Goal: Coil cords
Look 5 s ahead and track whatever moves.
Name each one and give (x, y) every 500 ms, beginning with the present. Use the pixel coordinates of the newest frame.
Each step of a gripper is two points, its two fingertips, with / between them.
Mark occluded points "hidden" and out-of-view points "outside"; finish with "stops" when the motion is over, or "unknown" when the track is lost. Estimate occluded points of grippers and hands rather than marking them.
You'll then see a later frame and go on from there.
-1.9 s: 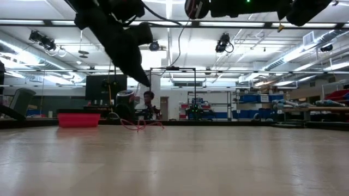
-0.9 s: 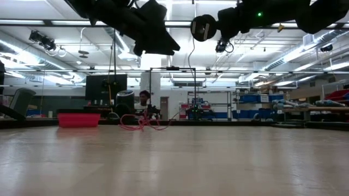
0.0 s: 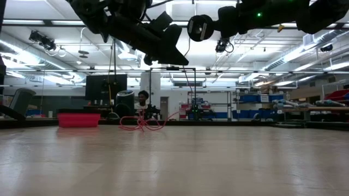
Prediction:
black spool: (201, 28) (202, 47) (204, 46) (198, 37) (201, 67) (212, 71) (202, 52) (203, 47) (203, 44) (201, 42) (200, 39)
red cord: (156, 110) (154, 110) (152, 107) (150, 109) (145, 109) (145, 104) (146, 111) (156, 114) (160, 115) stops
robot's left gripper: (187, 63)/(188, 63) (192, 48)/(192, 48) (188, 43)/(188, 43) (173, 77)/(173, 77) (144, 68)/(144, 68) (159, 41)/(159, 41) (161, 83)/(161, 83) (173, 73)/(180, 70) (192, 74)/(200, 71) (192, 73)/(198, 71) (194, 73)/(194, 73)
robot's right gripper: (210, 26)/(210, 26) (211, 43)/(211, 43) (210, 38)/(210, 38) (206, 28)/(206, 28) (210, 62)/(210, 62) (220, 65)/(220, 65) (210, 49)/(210, 49) (210, 49)/(210, 49) (212, 44)/(212, 44) (211, 42)/(211, 42) (209, 39)/(209, 39)

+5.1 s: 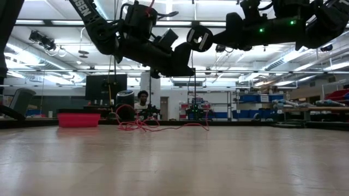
black spool: (200, 39) (201, 57) (202, 54) (203, 51) (199, 48) (197, 46) (198, 50) (199, 49) (200, 49) (200, 48) (200, 45)
robot's left gripper: (194, 73)/(194, 73) (179, 53)/(179, 53) (190, 46)/(190, 46) (197, 74)/(197, 74) (180, 81)/(188, 80) (181, 75)/(189, 74) (183, 76)/(186, 75) (182, 46)/(182, 46) (201, 63)/(202, 63) (194, 84)/(201, 80) (194, 69)/(201, 64)
robot's right gripper: (209, 40)/(209, 40) (210, 54)/(210, 54) (212, 54)/(212, 54) (212, 50)/(212, 50) (208, 47)/(208, 47) (207, 45)/(207, 45) (207, 48)/(207, 48) (210, 60)/(210, 60) (209, 50)/(209, 50) (209, 47)/(209, 47) (209, 45)/(209, 45)

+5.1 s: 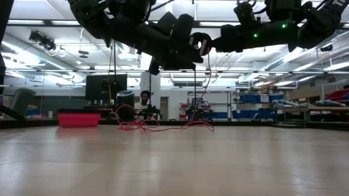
black spool: (200, 45) (200, 46) (200, 48) (200, 51) (199, 45) (199, 46) (199, 47) (200, 48) (201, 48) (202, 49) (202, 52)
robot's left gripper: (195, 67)/(203, 62) (200, 62)/(208, 57) (202, 61)/(209, 56) (199, 53)/(206, 48) (200, 56)/(207, 49) (207, 62)/(214, 54) (209, 62)/(213, 59) (187, 78)/(187, 78) (201, 56)/(201, 57) (184, 83)/(185, 83) (171, 77)/(180, 80)
robot's right gripper: (209, 44)/(209, 44) (208, 45)/(208, 45) (209, 47)/(209, 47) (209, 49)/(209, 49) (207, 44)/(207, 44) (207, 45)/(207, 45) (207, 47)/(207, 47) (208, 50)/(208, 50) (215, 57)/(215, 57) (211, 46)/(211, 46) (211, 50)/(211, 50)

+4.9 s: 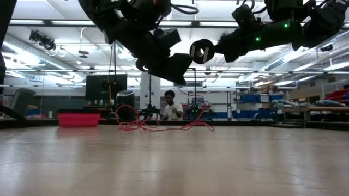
black spool: (202, 51) (203, 56) (202, 57) (202, 58) (203, 59) (204, 59) (204, 57) (203, 54) (203, 52) (202, 55) (203, 63)
red cord: (162, 118) (160, 118) (161, 115) (161, 112) (168, 114) (173, 118) (173, 118) (173, 119) (172, 119) (168, 118) (169, 113)
robot's left gripper: (175, 80)/(184, 83) (173, 77)/(182, 79) (162, 67)/(170, 74) (177, 39)/(185, 46) (197, 42)/(208, 41) (182, 64)/(192, 65) (192, 75)/(204, 76) (195, 80)/(207, 82) (196, 83)/(203, 84) (186, 80)/(186, 80) (198, 41)/(198, 41)
robot's right gripper: (211, 49)/(211, 49) (212, 53)/(212, 53) (210, 52)/(210, 52) (211, 56)/(211, 56) (212, 56)/(212, 56) (213, 56)/(213, 56) (211, 53)/(211, 53) (210, 52)/(210, 52) (210, 50)/(210, 50) (211, 52)/(211, 52) (212, 59)/(212, 59)

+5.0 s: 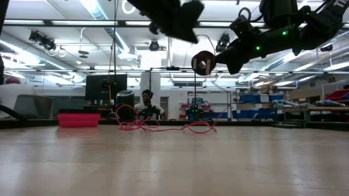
black spool: (203, 63) (203, 59) (203, 63) (203, 65) (205, 71) (207, 74) (206, 71) (205, 68) (203, 65) (200, 64) (197, 56)
red cord: (169, 113) (171, 120) (165, 121) (165, 121) (166, 122) (166, 122) (166, 122) (165, 121) (165, 121) stops
robot's left gripper: (198, 41)/(198, 41) (188, 88)/(188, 88) (157, 88)/(161, 91) (159, 55)/(165, 63) (191, 55)/(197, 57) (192, 62)/(198, 64) (183, 79)/(190, 81) (189, 84)/(196, 84) (182, 77)/(191, 77) (181, 28)/(184, 23) (181, 26)/(182, 19)
robot's right gripper: (212, 59)/(212, 59) (211, 56)/(211, 56) (212, 59)/(212, 59) (212, 61)/(212, 61) (212, 64)/(212, 64) (214, 68)/(214, 68) (212, 62)/(212, 62) (210, 57)/(210, 57) (212, 60)/(212, 60) (208, 60)/(208, 60) (207, 54)/(207, 54)

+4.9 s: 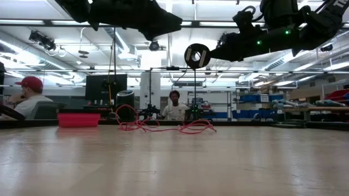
black spool: (197, 56) (197, 54) (196, 50) (195, 46) (195, 44) (194, 43) (194, 42) (194, 45) (195, 51) (196, 53) (197, 54)
robot's left gripper: (181, 27)/(182, 22) (175, 45)/(176, 38) (180, 63)/(183, 55) (175, 71)/(180, 65) (169, 78)/(175, 75) (173, 73)/(178, 72) (176, 72)/(179, 71) (180, 66)/(180, 66) (173, 40)/(173, 40) (198, 44)/(198, 44) (191, 97)/(191, 97)
robot's right gripper: (207, 55)/(207, 55) (207, 54)/(207, 54) (204, 42)/(204, 42) (204, 45)/(204, 45) (204, 44)/(204, 44) (204, 44)/(204, 44) (204, 44)/(204, 44) (204, 46)/(204, 46) (204, 51)/(204, 51) (207, 55)/(207, 55) (207, 53)/(207, 53)

